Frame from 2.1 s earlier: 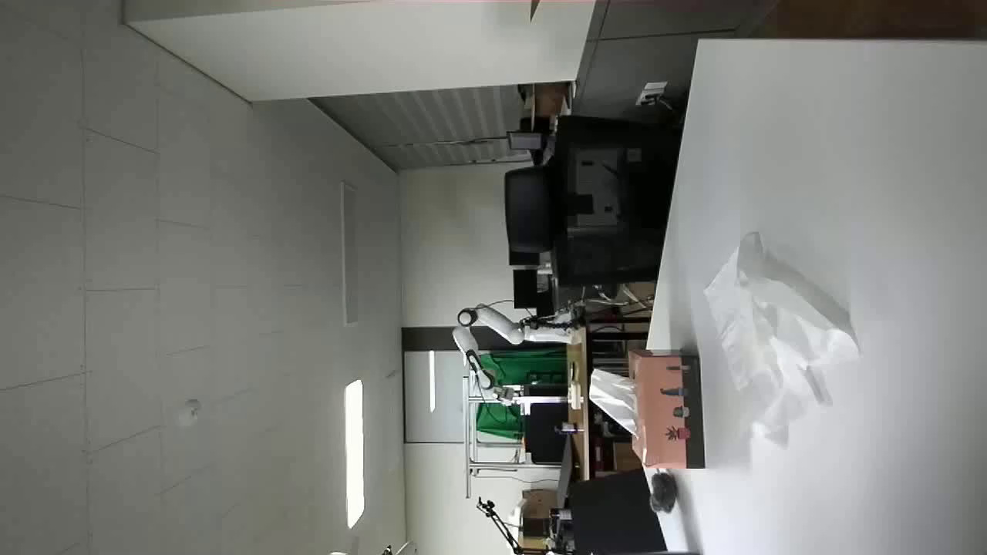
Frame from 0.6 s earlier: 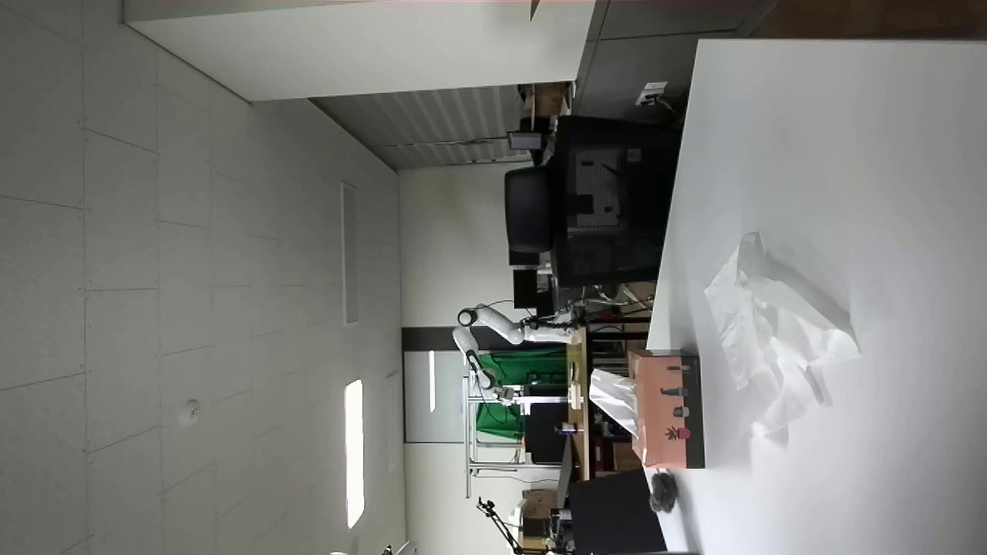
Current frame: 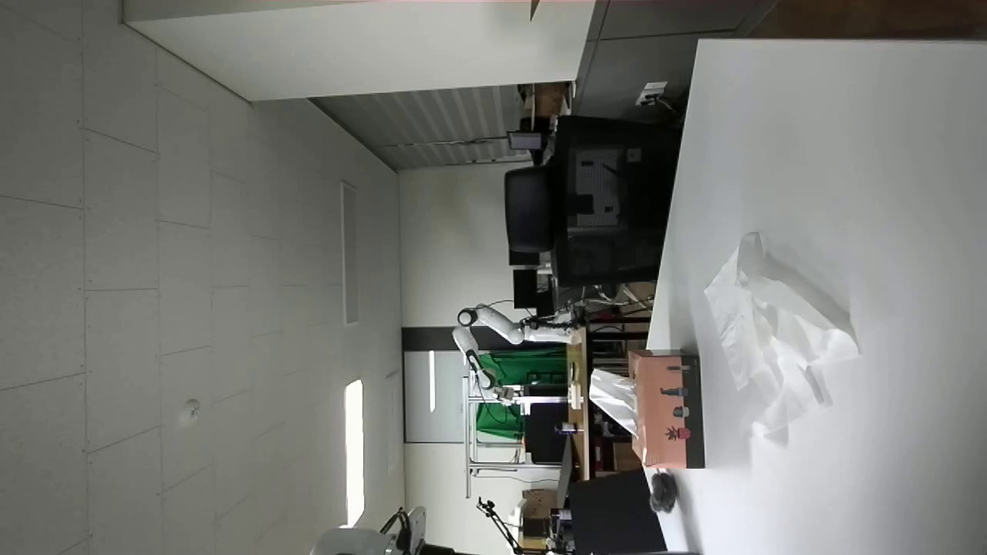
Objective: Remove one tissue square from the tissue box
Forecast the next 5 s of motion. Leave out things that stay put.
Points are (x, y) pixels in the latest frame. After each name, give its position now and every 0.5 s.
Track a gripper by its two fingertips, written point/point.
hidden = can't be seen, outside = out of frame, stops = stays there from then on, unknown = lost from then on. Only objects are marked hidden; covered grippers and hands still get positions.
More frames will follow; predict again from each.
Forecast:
gripper: outside (553, 454)/(552, 476) (569, 379)/(562, 392) (578, 370)/(570, 373) (580, 370)/(571, 374) (580, 370)/(571, 374) (583, 366)/(573, 366) (596, 371)/(585, 361) (599, 389)/(591, 375) (614, 387)/(609, 378) (615, 380)/(614, 378)

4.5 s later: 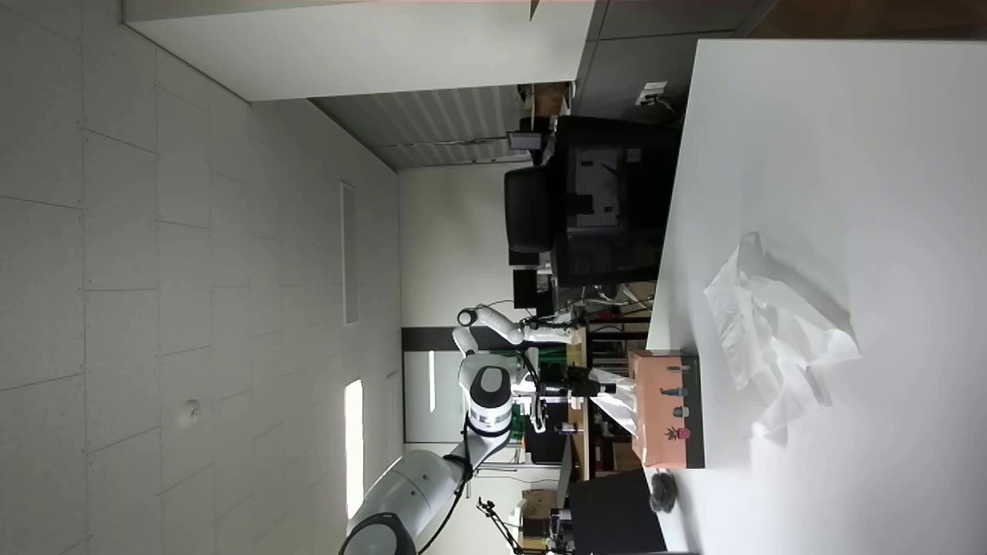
white tissue: (617, 399) (614, 398) (610, 395) (591, 379) (555, 348) (593, 338) (630, 328) (659, 362) (686, 403) (701, 360) (706, 326)
gripper: (615, 387)/(610, 378) (614, 379)/(613, 378) (602, 371)/(602, 371) (569, 356)/(569, 356) (531, 330)/(531, 330) (551, 293)/(551, 292) (592, 322)/(592, 321) (613, 376)/(614, 376) (644, 393)/(644, 393) (663, 343)/(663, 343) (669, 299)/(669, 299)

